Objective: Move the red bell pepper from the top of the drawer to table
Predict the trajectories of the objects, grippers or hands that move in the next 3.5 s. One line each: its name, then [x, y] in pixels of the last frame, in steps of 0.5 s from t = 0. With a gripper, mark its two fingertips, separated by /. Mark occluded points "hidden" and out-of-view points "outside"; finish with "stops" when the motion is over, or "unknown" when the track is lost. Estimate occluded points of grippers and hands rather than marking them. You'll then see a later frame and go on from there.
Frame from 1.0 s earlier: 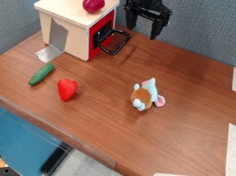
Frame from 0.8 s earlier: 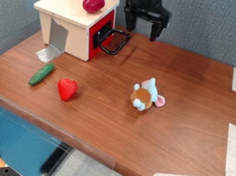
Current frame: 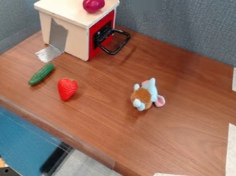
red bell pepper: [94, 5] [94, 5] [94, 5] [94, 5] [107, 9] [137, 30] [158, 96] [165, 131]
black robot gripper: outside outside [79, 0]/[101, 2] [81, 10]/[101, 16] [95, 15]/[114, 22] [125, 37]/[146, 46] [143, 98]/[164, 114] [150, 132]/[171, 149]

